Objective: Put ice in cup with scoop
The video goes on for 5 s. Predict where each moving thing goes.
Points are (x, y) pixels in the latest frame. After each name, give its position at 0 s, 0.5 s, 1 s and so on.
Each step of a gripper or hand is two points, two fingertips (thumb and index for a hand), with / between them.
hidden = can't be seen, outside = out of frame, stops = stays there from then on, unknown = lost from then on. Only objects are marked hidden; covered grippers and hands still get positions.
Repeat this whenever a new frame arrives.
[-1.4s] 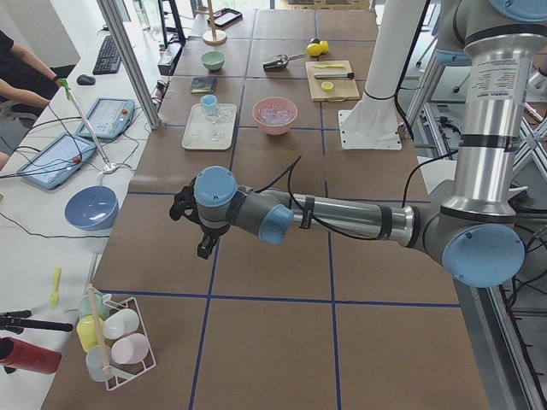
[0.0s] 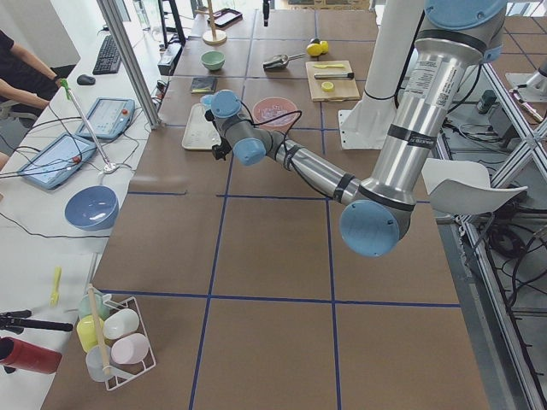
metal scoop: (279, 62) (279, 62) (279, 62) (279, 62) (279, 62) (278, 61) (276, 58) (273, 55) (266, 51) (260, 49) (259, 52)
person's hand: (60, 82)/(62, 85) (65, 76)/(68, 78) (70, 71)/(74, 71) (74, 66)/(79, 65) (75, 65)/(79, 63) (75, 63)/(80, 62) (76, 62)/(80, 60) (76, 61)/(80, 59) (74, 64)/(79, 63) stops
robot's left gripper: (224, 158)/(245, 147) (229, 147)/(251, 140) (246, 145)/(267, 139) (246, 149)/(267, 143) (245, 152)/(266, 145) (245, 152)/(266, 145) (247, 149)/(268, 143) (248, 147)/(269, 141) (248, 145)/(269, 139) (247, 141)/(268, 136) (250, 137)/(271, 133)
robot's right gripper: (265, 26)/(265, 21) (275, 45)/(274, 39) (289, 54)/(287, 46) (293, 60)/(291, 51) (294, 64)/(291, 56) (294, 63)/(292, 59) (293, 62)/(293, 60) (289, 55)/(288, 53) (279, 48)/(278, 46) (277, 52)/(275, 49) (273, 46)/(270, 44)

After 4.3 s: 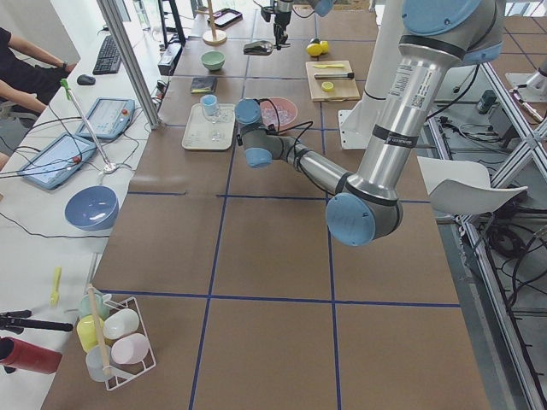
metal scoop: (261, 48) (259, 51) (260, 53) (269, 60) (280, 69) (285, 79) (280, 89) (276, 100) (275, 104) stops
robot's left gripper: (247, 143)/(268, 138) (247, 137)/(268, 133) (255, 137)/(276, 134) (260, 134)/(280, 132) (265, 137)/(285, 136) (265, 139)/(285, 137) (266, 136)/(285, 134) (265, 133)/(285, 131) stops
robot's right gripper: (277, 50)/(276, 48) (275, 49)/(272, 46) (271, 42)/(268, 40) (280, 45)/(276, 44) (292, 55)/(287, 54) (291, 59)/(286, 58) (280, 61)/(276, 60) (279, 64)/(274, 63) (281, 68)/(277, 68) (280, 75)/(276, 75) (277, 80)/(273, 80)

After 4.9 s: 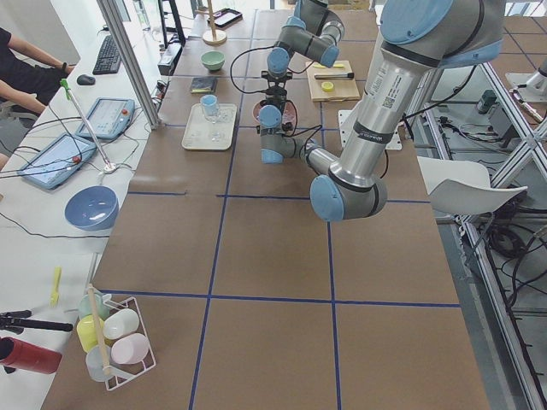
metal scoop: (274, 108) (274, 104) (273, 101) (272, 96) (272, 97) (271, 97) (271, 95) (268, 91) (261, 83) (251, 71) (235, 53)
robot's left gripper: (265, 131)/(285, 130) (265, 131)/(284, 130) (265, 130)/(284, 129) (265, 130)/(284, 129) (265, 130)/(284, 129) (265, 130)/(284, 129) (265, 130)/(284, 129) (264, 130)/(284, 129) (264, 129)/(283, 128) (253, 133)/(273, 130) (228, 136)/(249, 133)
robot's right gripper: (278, 79)/(274, 79) (277, 82)/(273, 82) (277, 85)/(272, 84) (275, 86)/(271, 86) (274, 88)/(270, 87) (275, 90)/(271, 89) (273, 89)/(269, 89) (272, 87)/(268, 87) (268, 79)/(264, 79) (257, 62)/(253, 62) (246, 47)/(242, 47)

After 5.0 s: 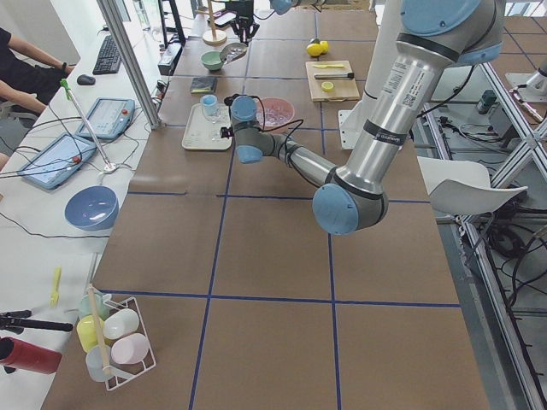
metal scoop: (234, 52) (230, 58) (226, 63) (224, 68) (224, 72) (224, 76) (225, 75) (226, 74) (234, 64) (244, 52) (253, 41)
person's hand: (73, 68)/(76, 67) (68, 74)/(71, 74) (63, 79)/(66, 81) (61, 82)/(63, 85) stops
robot's left gripper: (227, 137)/(248, 134) (204, 176)/(226, 169) (197, 208)/(218, 193) (190, 219)/(210, 200) (188, 218)/(209, 200) (188, 218)/(208, 200) (188, 218)/(208, 200) (187, 217)/(208, 199) (188, 218)/(208, 200) (192, 228)/(211, 209) (211, 261)/(226, 238)
robot's right gripper: (245, 47)/(241, 46) (240, 47)/(237, 45) (241, 56)/(239, 54) (240, 62)/(238, 60) (239, 65)/(237, 62) (241, 67)/(239, 64) (242, 65)/(240, 62) (243, 63)/(241, 60) (244, 58)/(243, 55) (258, 45)/(257, 43) (268, 37)/(267, 35)

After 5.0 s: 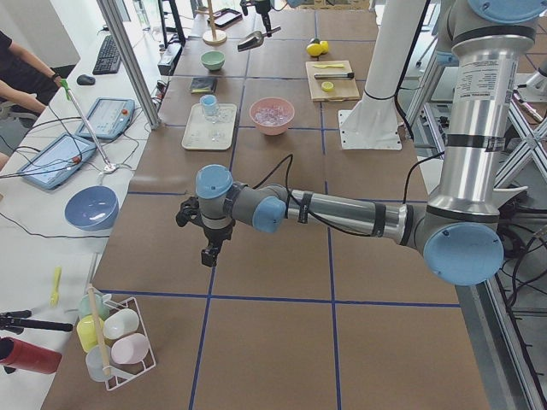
metal scoop: (254, 40) (261, 43) (268, 47) (272, 55) (276, 64) stops
robot's left gripper: (212, 262)/(226, 239) (221, 274)/(234, 250) (223, 276)/(235, 252) (222, 278)/(235, 253) (221, 278)/(234, 253) (221, 278)/(234, 253) (221, 278)/(234, 253) (222, 288)/(235, 262) (223, 306)/(235, 277) (231, 307)/(239, 276) (233, 306)/(241, 275)
robot's right gripper: (269, 37)/(268, 35) (277, 41)/(277, 39) (283, 50)/(283, 48) (288, 62)/(288, 60) (290, 65)/(290, 62) (290, 65)/(290, 57) (281, 58)/(282, 50) (267, 36)/(266, 28) (267, 20)/(266, 14) (273, 12)/(272, 7) (278, 4)/outside

